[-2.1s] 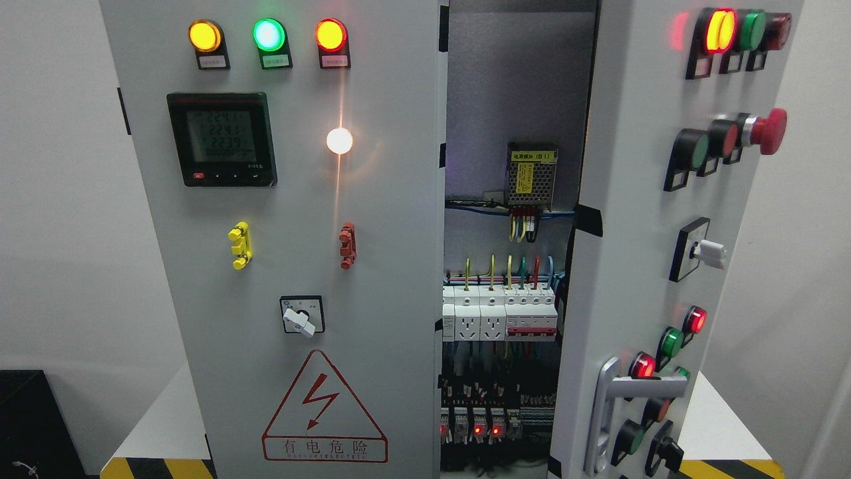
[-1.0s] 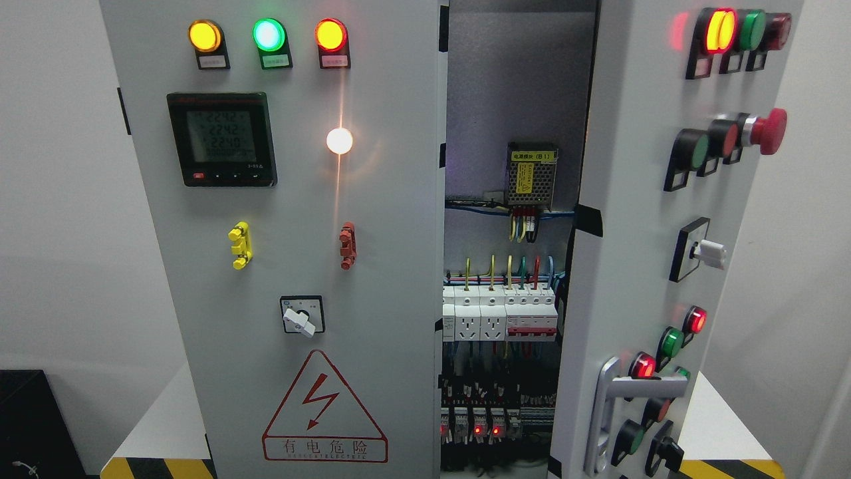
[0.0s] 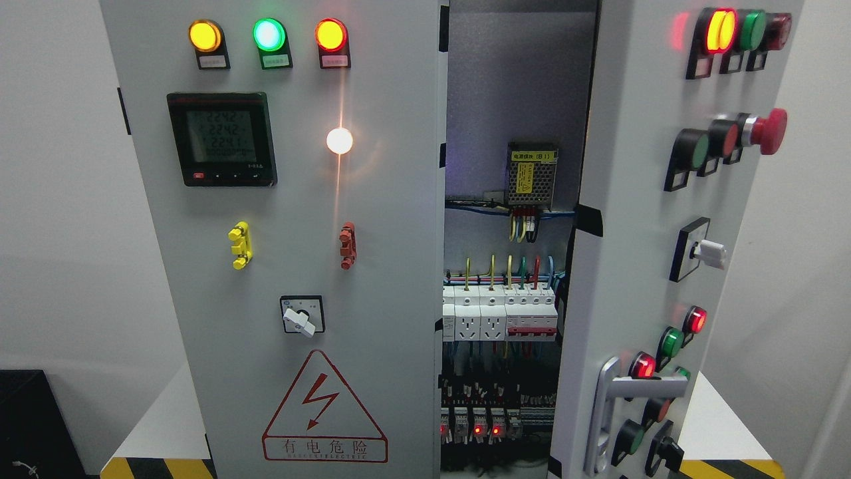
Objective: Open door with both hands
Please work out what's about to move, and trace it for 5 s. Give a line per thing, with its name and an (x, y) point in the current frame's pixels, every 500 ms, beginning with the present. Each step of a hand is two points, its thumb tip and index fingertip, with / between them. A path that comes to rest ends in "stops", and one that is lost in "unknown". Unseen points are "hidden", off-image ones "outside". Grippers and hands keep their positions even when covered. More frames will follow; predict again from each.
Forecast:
left robot hand: outside outside outside outside outside (260, 420)/(363, 395) (284, 327)/(401, 311) (319, 239)/(449, 240) (389, 182)/(516, 205) (446, 155)/(569, 191) (501, 145)/(616, 191)

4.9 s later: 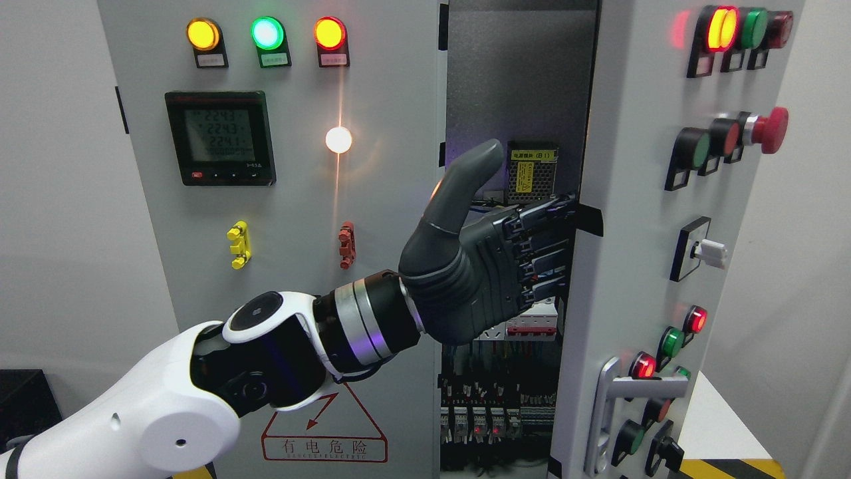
grey cabinet door with handle and buttons: (664, 233) (681, 233) (714, 233) (749, 239) (768, 246) (787, 253) (794, 256) stops
left robot hand: (496, 145)/(610, 190) (525, 144)/(643, 194) (574, 160)/(681, 212) (648, 173)/(743, 234) (724, 186)/(797, 253) (801, 199)/(850, 273) (850, 202)/(850, 281) (850, 212)/(850, 291) (850, 220)/(850, 299) (850, 218)/(850, 298) (850, 210)/(850, 289)

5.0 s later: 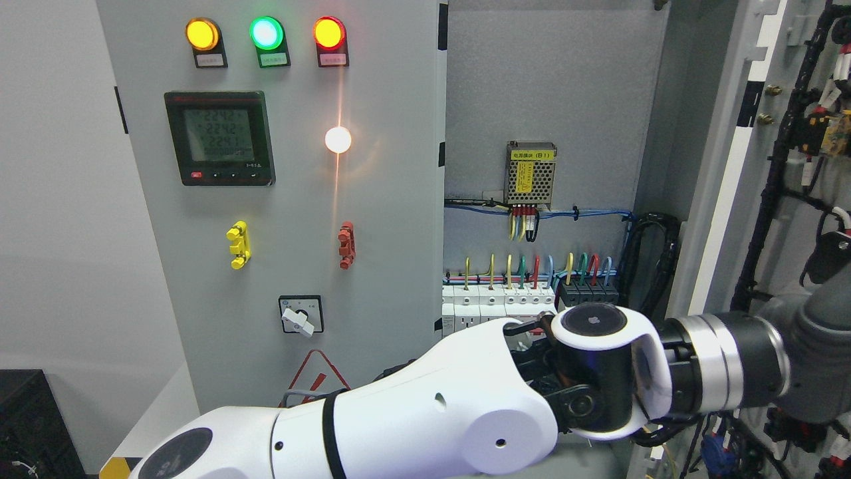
left robot hand: (850, 210)/(850, 289) (850, 212)/(850, 283) (646, 272)/(745, 331) (503, 394)/(586, 442) outside outside outside outside outside outside outside

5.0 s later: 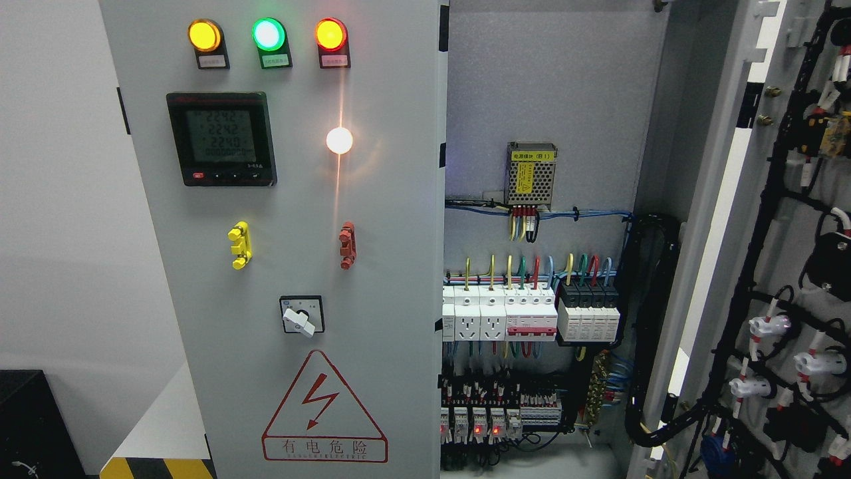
right robot hand: outside outside outside outside outside outside outside (563, 478)/(518, 420) (534, 462)/(490, 377) (516, 409)/(481, 341) (499, 355)/(472, 305)

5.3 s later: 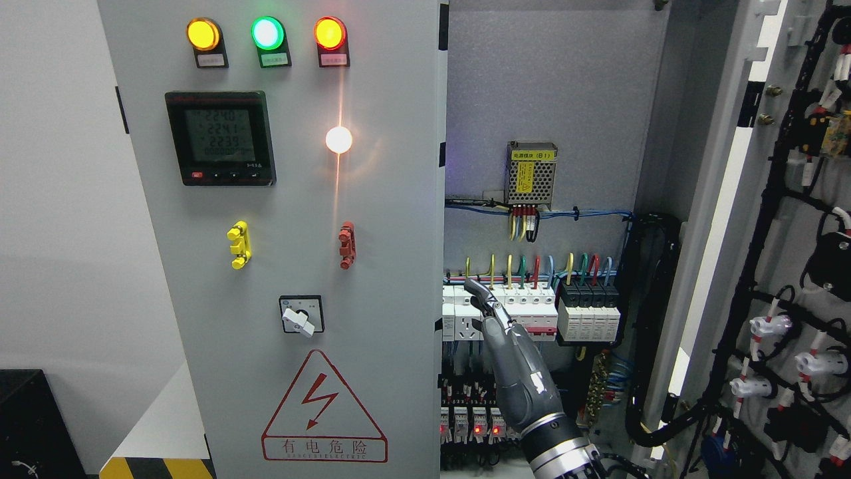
right robot hand: (488, 322)/(467, 283) (484, 297)/(462, 270) (483, 276)/(460, 257) (485, 263)/(460, 250) (484, 258)/(455, 250) (483, 255)/(445, 249) (483, 254)/(436, 248) (483, 253)/(431, 249) (483, 249)/(428, 247) (480, 248)/(422, 248) (479, 247)/(417, 247)

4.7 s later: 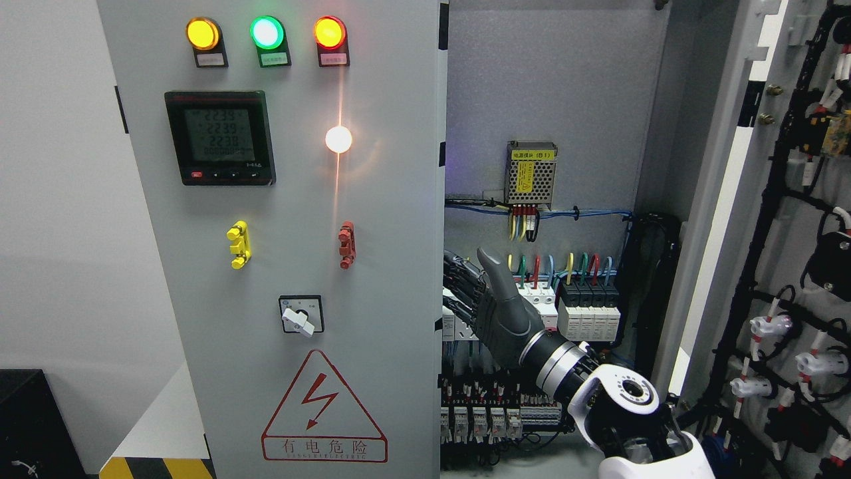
grey cabinet door with meter and warning sign: (298, 230) (298, 230) (297, 230) (296, 230) (295, 230) (294, 230) (293, 230) (282, 231) (263, 233) (242, 234) (239, 234)
right robot hand: (479, 249)/(419, 249) (479, 246)/(416, 246) (479, 246)/(414, 247) (479, 246)/(413, 247) (480, 245)/(412, 247) (481, 244)/(412, 246) (481, 243)/(411, 245) (457, 256)/(398, 261) (463, 255)/(398, 260) (478, 249)/(403, 253) (476, 275)/(394, 275)

